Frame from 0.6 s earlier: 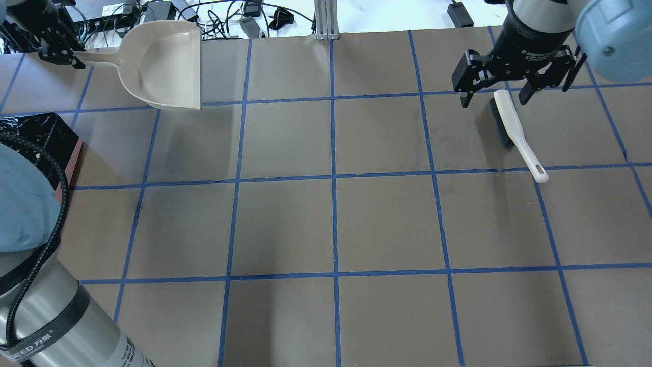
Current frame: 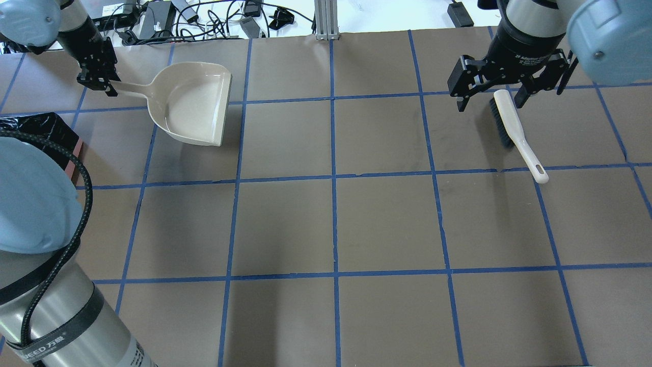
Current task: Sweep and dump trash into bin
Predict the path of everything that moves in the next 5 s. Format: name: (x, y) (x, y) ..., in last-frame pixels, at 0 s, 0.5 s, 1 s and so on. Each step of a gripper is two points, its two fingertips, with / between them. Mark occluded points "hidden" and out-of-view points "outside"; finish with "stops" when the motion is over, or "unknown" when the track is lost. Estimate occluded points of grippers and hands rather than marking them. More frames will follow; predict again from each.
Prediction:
beige dustpan: (184, 102) (192, 113) (199, 123) (206, 134) stops
robot's left gripper: (113, 96)/(117, 86) (132, 111)/(136, 101) (140, 122)/(144, 112) (139, 127)/(143, 117) (142, 133)/(146, 123) (141, 133)/(145, 122) (138, 135)/(144, 115) (127, 117)/(133, 86) (119, 95)/(129, 62) (143, 72)/(166, 40) (163, 69)/(199, 44)
robot's right gripper: (461, 108)/(514, 105) (463, 112)/(515, 108) (461, 116)/(512, 113) (459, 115)/(511, 116) (453, 113)/(505, 116) stops

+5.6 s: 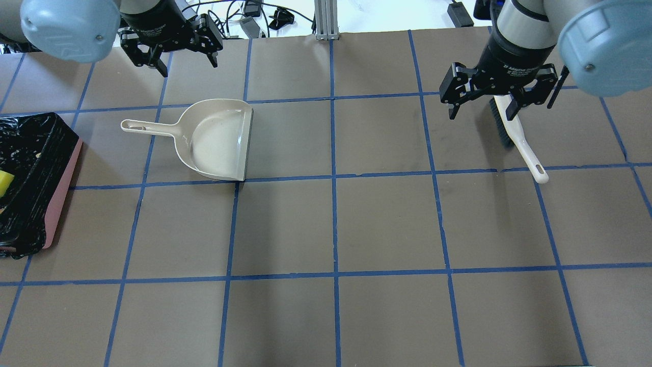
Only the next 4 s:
robot's left gripper: (169, 74)/(214, 65) (170, 89)/(217, 91) (171, 99)/(217, 103) (169, 95)/(215, 101) (169, 95)/(215, 99) (169, 94)/(216, 97) (169, 91)/(216, 94) (172, 93)/(217, 97) (172, 100)/(217, 103)

